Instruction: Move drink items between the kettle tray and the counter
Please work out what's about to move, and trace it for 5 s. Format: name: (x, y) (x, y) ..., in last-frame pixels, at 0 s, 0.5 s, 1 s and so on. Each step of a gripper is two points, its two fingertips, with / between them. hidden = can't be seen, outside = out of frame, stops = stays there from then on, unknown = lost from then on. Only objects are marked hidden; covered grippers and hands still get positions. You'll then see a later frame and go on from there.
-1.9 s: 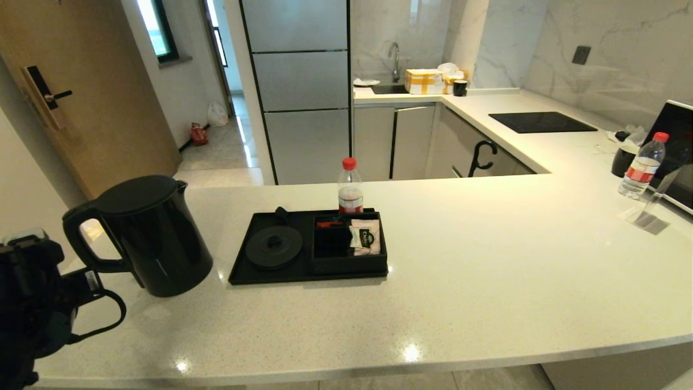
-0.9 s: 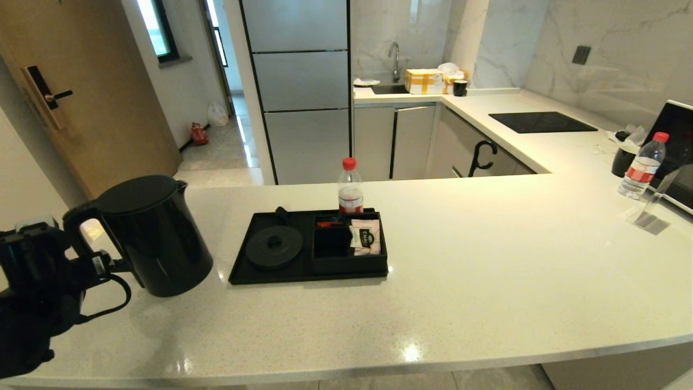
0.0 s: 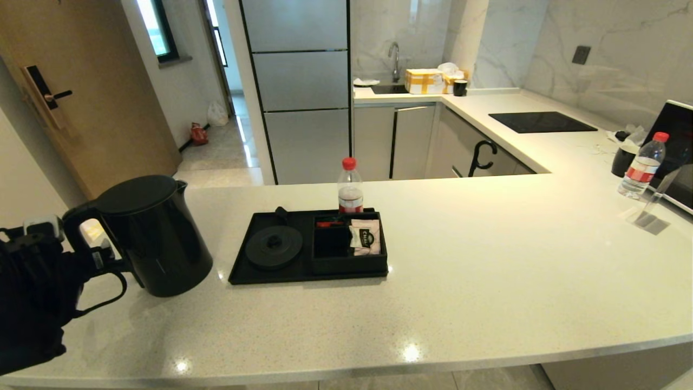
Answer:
black electric kettle: (148, 234) (148, 234) (148, 234) (149, 233) (155, 231) (152, 209) (180, 185) (205, 172) (225, 179) (241, 187) (253, 196)
robot's left gripper: (42, 260)/(106, 245) (45, 255)/(108, 240) (56, 247)/(101, 237) (84, 241)/(99, 238) (91, 238)/(105, 234) (80, 213)/(95, 209) (109, 184)/(124, 180) (145, 160)/(158, 158) (170, 164)/(182, 162) (193, 169)/(204, 169) (203, 176)/(214, 175)

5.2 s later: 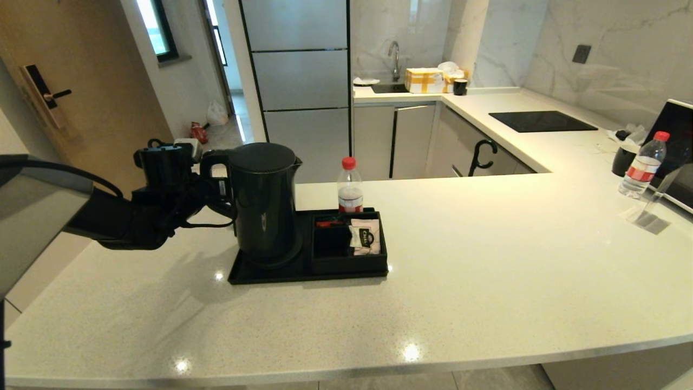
robot's left gripper: (209, 180)/(219, 180) (214, 187)/(224, 187) (216, 190)/(226, 190) (213, 200)/(229, 199) (201, 200)/(235, 199) (193, 204)/(235, 203) (185, 204)/(231, 204) (172, 204)/(223, 203) (99, 201)/(168, 195) outside outside

